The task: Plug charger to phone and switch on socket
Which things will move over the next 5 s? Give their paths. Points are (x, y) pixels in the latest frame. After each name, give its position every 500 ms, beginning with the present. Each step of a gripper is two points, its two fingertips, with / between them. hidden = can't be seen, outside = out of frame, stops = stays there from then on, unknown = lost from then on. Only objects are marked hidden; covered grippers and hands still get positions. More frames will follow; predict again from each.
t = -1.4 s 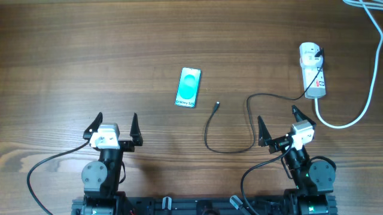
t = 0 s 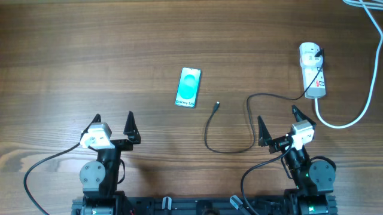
robot's left gripper: (100, 115)/(131, 113) (127, 108)/(150, 121) (111, 92)/(139, 91) (150, 100)/(178, 88) (156, 95)/(186, 89) (173, 92)/(201, 92) (176, 84)/(203, 88) (177, 85)/(203, 89) (178, 85)/(203, 90) stops

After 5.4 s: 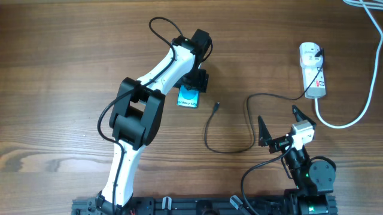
phone with turquoise screen: (190, 88) (190, 88) (190, 90) (211, 92) (211, 77) (188, 57) (174, 55) stops
robot's left gripper: (181, 87)/(201, 91) (181, 87)/(200, 91) (180, 89)/(198, 92) (209, 105)/(226, 100) (211, 75)/(215, 58) (186, 63)/(186, 43) (175, 62)/(174, 40) stops

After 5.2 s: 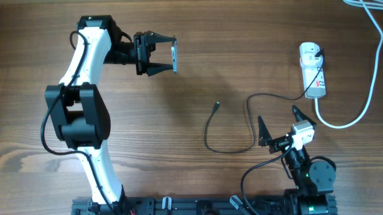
phone with turquoise screen: (174, 56) (174, 56) (174, 56) (174, 56) (174, 56) (174, 56) (182, 58) hidden hidden hidden hidden
robot's left gripper: (175, 63)/(174, 41) (175, 63)/(174, 41) (175, 63)/(174, 41) (175, 63)/(174, 41) (175, 63)/(174, 41) (175, 63)/(174, 41) (182, 66)/(182, 44) stops
robot's right gripper: (260, 116)/(292, 106) (260, 116)/(292, 106) (255, 120)/(268, 115) (277, 124)/(261, 118) (282, 93)/(308, 97) (251, 97)/(279, 96) (207, 109)/(240, 96) (176, 88)/(210, 74) (171, 69)/(205, 63) (175, 63)/(199, 59) (177, 63)/(197, 60)

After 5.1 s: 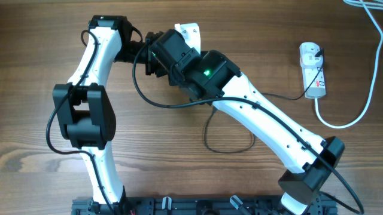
robot's left gripper: (184, 65)/(185, 44) (184, 65)/(185, 44) (184, 65)/(185, 44) (184, 65)/(185, 44) (184, 70)/(185, 37) (184, 66)/(184, 40) (184, 62)/(184, 44) (184, 58)/(184, 48) (184, 60)/(184, 47) (184, 55)/(184, 52) (185, 53)/(185, 53)
robot's right gripper: (177, 63)/(197, 61) (178, 62)/(192, 60) (180, 62)/(188, 61) (183, 62)/(185, 61) (185, 61)/(186, 61) (187, 59)/(188, 60) (187, 56)/(187, 57) (182, 56)/(182, 57) (181, 55)/(182, 56) (181, 55)/(182, 56) (180, 34)/(191, 67)

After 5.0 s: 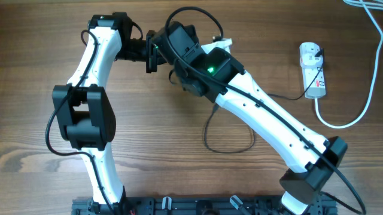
robot's left gripper: (185, 53)/(185, 53) (182, 58)/(182, 57) (141, 51)/(141, 51) (132, 55)/(132, 55) stops
robot's right gripper: (180, 34)/(191, 67) (239, 50)/(270, 69) (223, 84)/(252, 95) (210, 110)/(233, 117) (208, 111)/(233, 117) (209, 112)/(224, 116) (210, 109)/(219, 112) (212, 111)/(220, 113) (212, 112)/(220, 114) (213, 114)/(218, 115) (213, 114)/(216, 115)

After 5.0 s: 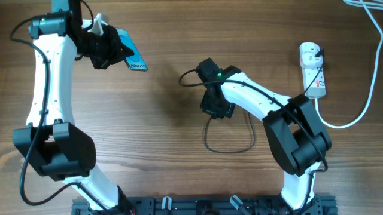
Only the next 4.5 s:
phone with turquoise screen: (129, 50) (129, 50) (131, 47) (134, 42) (159, 26) (147, 32) (136, 40) stops
black charger cable: (249, 112) (249, 112) (249, 112) (250, 112) (243, 106) stops
robot's left gripper: (132, 54)/(132, 54) (132, 54)/(132, 54) (132, 54)/(132, 54) (138, 47)/(138, 47) (162, 32)/(162, 32) (150, 38)/(150, 38) (139, 45)/(140, 45) stops
robot's right gripper: (213, 114)/(216, 115) (213, 114)/(215, 115) (214, 114)/(215, 114) (214, 113)/(214, 113) (191, 98)/(191, 98) (186, 101)/(207, 101) (192, 89)/(205, 92) (192, 92)/(201, 95) (194, 95)/(202, 97) (196, 96)/(199, 97)

